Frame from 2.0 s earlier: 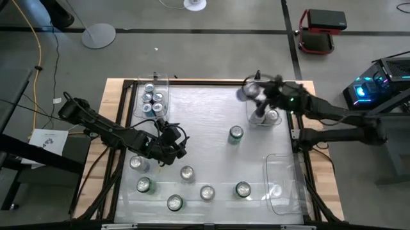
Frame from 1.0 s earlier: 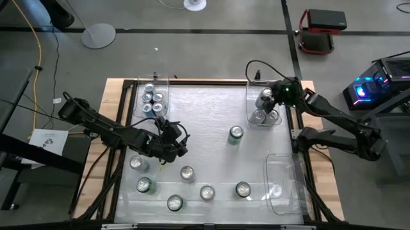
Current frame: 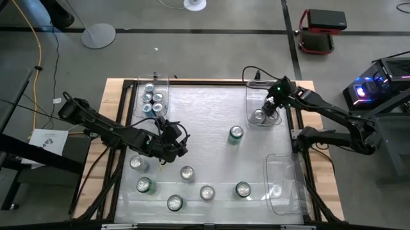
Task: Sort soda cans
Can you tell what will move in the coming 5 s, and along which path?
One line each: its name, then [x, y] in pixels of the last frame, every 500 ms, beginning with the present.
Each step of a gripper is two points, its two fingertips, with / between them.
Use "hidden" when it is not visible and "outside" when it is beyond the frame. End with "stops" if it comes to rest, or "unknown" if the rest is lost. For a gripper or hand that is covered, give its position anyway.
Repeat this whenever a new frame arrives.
silver soda can: [207, 193] [207, 193] [207, 193] [207, 193] [207, 193] [207, 193] [207, 193] [207, 193] [218, 173] [235, 139] [253, 105]
robot's left gripper: [180, 122]/[189, 134] [181, 122]/[189, 134] [181, 125]/[188, 138] [178, 145]/[181, 162] [181, 134]/[189, 150] [190, 153]/[196, 169] [189, 158]/[194, 175] [188, 161]/[192, 178] stops
robot's right gripper: [266, 104]/[274, 98] [266, 104]/[275, 96] [249, 101]/[256, 91] [234, 146]/[231, 130] [222, 182]/[214, 166] [211, 204]/[201, 190] [207, 202]/[199, 188] [208, 201]/[201, 187] [208, 187]/[205, 174] [221, 151]/[226, 139] [245, 107]/[254, 96]

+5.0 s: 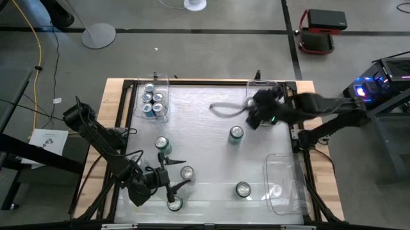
silver soda can: [253, 105] [259, 96] [258, 100] [257, 103] stops
robot's left gripper: [186, 162]/[191, 179] [186, 162]/[191, 179] [186, 162]/[191, 179] [187, 161]/[191, 178] [187, 161]/[191, 178] [187, 161]/[191, 178] [176, 165]/[181, 182] [167, 170]/[170, 189] [180, 171]/[180, 188] [181, 168]/[181, 184] [183, 170]/[183, 185]
robot's right gripper: [245, 107]/[254, 96] [253, 91]/[262, 85] [255, 97]/[263, 92] [254, 103]/[262, 99] [253, 104]/[262, 100] [254, 98]/[263, 93] [238, 111]/[245, 102] [204, 170]/[202, 155] [189, 181]/[190, 166] [190, 178]/[192, 164] [193, 175]/[195, 161]

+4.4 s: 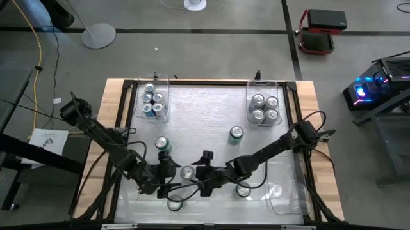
silver soda can: [187, 174] [190, 170] [192, 166] [194, 163] [193, 162] [193, 162] [195, 162] [195, 162] [198, 156] [212, 128] [245, 99]
robot's left gripper: [181, 168]/[181, 184] [183, 168]/[184, 184] [180, 176]/[180, 192] [180, 161]/[183, 176] stops
robot's right gripper: [190, 179]/[191, 164] [192, 176]/[194, 162] [198, 164]/[202, 150] [195, 172]/[197, 158] [191, 170]/[189, 156] [191, 172]/[188, 157] [192, 168]/[189, 154] [193, 169]/[190, 155] [194, 162]/[194, 150] [205, 128]/[209, 116] [258, 75]/[268, 69]

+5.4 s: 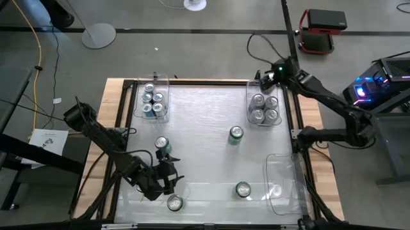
silver soda can: [266, 82] [266, 90] [265, 93] [267, 92] stops
robot's left gripper: [180, 160]/[184, 175] [181, 159]/[184, 174] [181, 159]/[184, 174] [182, 159]/[186, 175] [168, 159]/[169, 176] [137, 152]/[140, 168] [132, 147]/[134, 162] [135, 149]/[136, 164] [140, 156]/[136, 171] [144, 150]/[141, 165] [141, 152]/[137, 167]
robot's right gripper: [264, 76]/[274, 73] [264, 87]/[274, 84] [264, 93]/[273, 89] [264, 88]/[275, 83] [254, 92]/[265, 84] [239, 124]/[247, 111] [237, 135]/[244, 121] stops

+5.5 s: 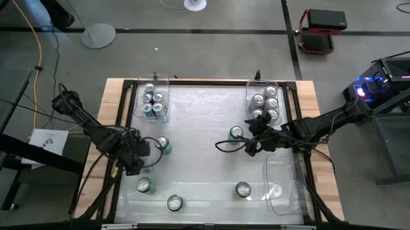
silver soda can: hidden hidden hidden hidden [179, 168] [189, 158] [195, 150] stops
robot's left gripper: [143, 147]/[143, 162] [139, 153]/[136, 168] [142, 156]/[134, 169] [142, 156]/[137, 168] [155, 155]/[155, 168] [183, 147]/[187, 159] [188, 142]/[193, 154] [188, 141]/[192, 154] [182, 134]/[186, 148] [189, 142]/[189, 156] [190, 140]/[189, 154]
robot's right gripper: [237, 136]/[244, 122] [237, 136]/[243, 123] [237, 136]/[243, 123] [237, 136]/[244, 123] [238, 136]/[244, 123] [238, 137]/[244, 123] [238, 138]/[245, 124] [236, 139]/[243, 126] [207, 158]/[209, 143] [196, 160]/[200, 145] [198, 152]/[202, 139]

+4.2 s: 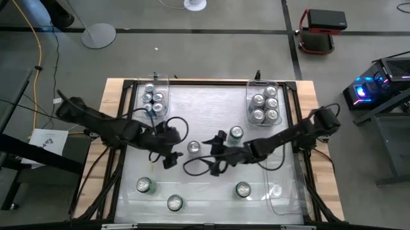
silver soda can: [194, 149] [194, 149] [194, 149] [194, 149] [194, 149] [194, 149] [208, 132] [232, 102] [254, 82] [257, 85] [257, 87]
robot's left gripper: [179, 138]/[183, 152] [189, 138]/[189, 152] [190, 142]/[189, 156] [188, 149]/[186, 163] [183, 148]/[184, 163] [176, 154]/[176, 169] [175, 154]/[176, 169] [178, 151]/[182, 165] [188, 127]/[194, 140] [195, 108]/[201, 121] [196, 111]/[202, 123]
robot's right gripper: [199, 159]/[202, 144] [198, 156]/[202, 142] [198, 151]/[202, 138] [200, 147]/[204, 133] [194, 157]/[196, 143] [188, 152]/[191, 139] [189, 153]/[191, 141] [223, 103]/[229, 90] [249, 74]/[256, 66] [252, 84]/[259, 77] [250, 84]/[258, 79]

